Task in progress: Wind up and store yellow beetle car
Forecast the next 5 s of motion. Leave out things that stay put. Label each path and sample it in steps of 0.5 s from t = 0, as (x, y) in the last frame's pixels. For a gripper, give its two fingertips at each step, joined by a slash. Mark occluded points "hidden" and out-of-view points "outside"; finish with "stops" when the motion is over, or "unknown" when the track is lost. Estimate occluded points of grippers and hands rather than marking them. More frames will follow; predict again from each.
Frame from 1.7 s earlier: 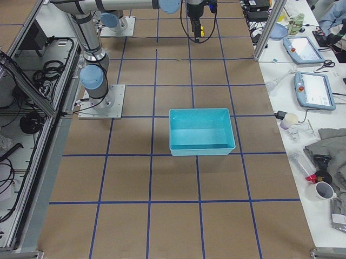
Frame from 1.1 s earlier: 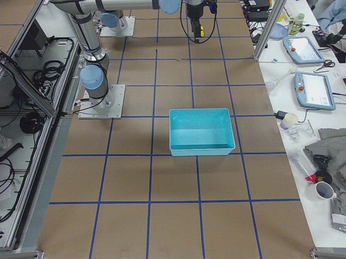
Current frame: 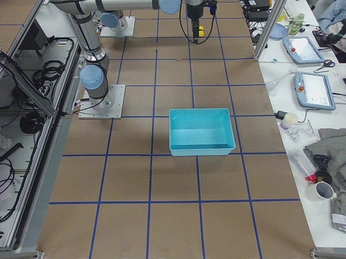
robot's left gripper: outside/(189, 4) outside/(189, 3) outside/(189, 4) outside/(189, 2) outside/(189, 2) outside/(191, 2) outside/(196, 1) outside/(200, 2) (191, 9)/(202, 11) (198, 20)/(209, 21) (198, 25)/(209, 26)

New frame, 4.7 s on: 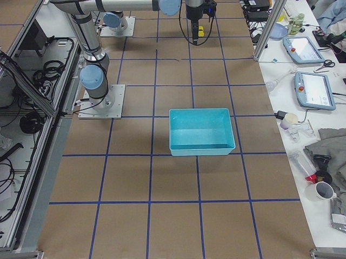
robot's left gripper: (198, 23)/(210, 24) (198, 26)/(209, 27) (196, 30)/(207, 30) (196, 31)/(206, 31) (199, 31)/(205, 31) (202, 31)/(207, 32) (202, 35)/(208, 35) (202, 36)/(207, 36) (201, 35)/(207, 35) (202, 33)/(207, 33) (202, 31)/(207, 31)

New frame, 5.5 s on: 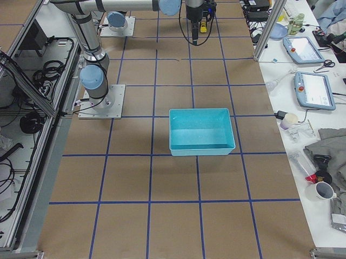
yellow beetle toy car: (203, 27) (203, 27) (204, 36) (207, 62) (209, 88) (210, 99) (211, 106) stops
robot's left gripper: (202, 28)/(207, 28) (201, 28)/(206, 28) (200, 27)/(209, 27) (200, 20)/(211, 20) outside/(209, 3) outside outside outside outside outside outside
robot's right gripper: (195, 35)/(195, 45) (195, 35)/(195, 45) (195, 35)/(195, 45) (195, 35)/(195, 45) (195, 35)/(195, 45) (195, 35)/(195, 45) (195, 35)/(195, 45) (194, 37)/(195, 47) (201, 50)/(201, 60) (204, 57)/(207, 67) (199, 59)/(211, 66)

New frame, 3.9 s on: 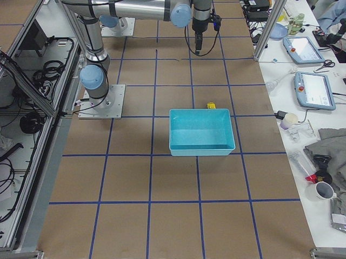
yellow beetle toy car: (211, 108) (211, 108) (211, 108) (211, 108) (211, 108) (211, 108) (212, 108) (212, 108) (213, 108) (214, 103) (216, 92)
robot's left gripper: outside outside outside outside outside/(182, 0) outside/(181, 0) outside/(180, 1) outside/(180, 1) outside/(178, 3) outside/(178, 2) outside/(181, 0)
robot's right gripper: (198, 47)/(199, 57) (204, 56)/(206, 66) (200, 57)/(210, 66) (200, 67)/(215, 70) (205, 85)/(220, 85) (207, 98)/(221, 97) (205, 105)/(219, 104) (204, 108)/(217, 107) (206, 108)/(216, 107) (210, 105)/(217, 104) (211, 91)/(218, 90)

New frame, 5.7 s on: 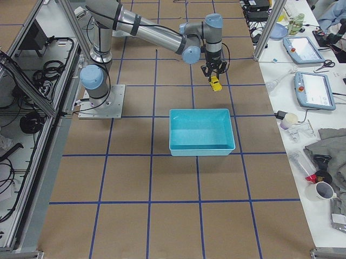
yellow beetle toy car: (215, 83) (217, 99) (215, 110) (213, 120) (209, 125) (206, 129) (202, 133) (199, 135) stops
robot's right gripper: (210, 82)/(217, 80) (211, 95)/(219, 93) (209, 114)/(217, 112) (207, 118)/(215, 116) (205, 120)/(213, 119) (199, 128)/(206, 127) (197, 130)/(205, 129) (196, 128)/(209, 127) (201, 117)/(218, 115) (200, 96)/(219, 96) (194, 82)/(214, 84)

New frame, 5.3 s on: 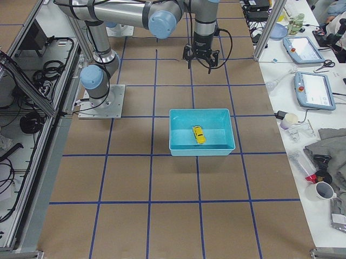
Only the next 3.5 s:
robot's right gripper: (190, 72)/(209, 76) (188, 44)/(204, 49) (188, 30)/(198, 37) (186, 27)/(189, 37) (186, 27)/(186, 37) (188, 27)/(189, 37) stops

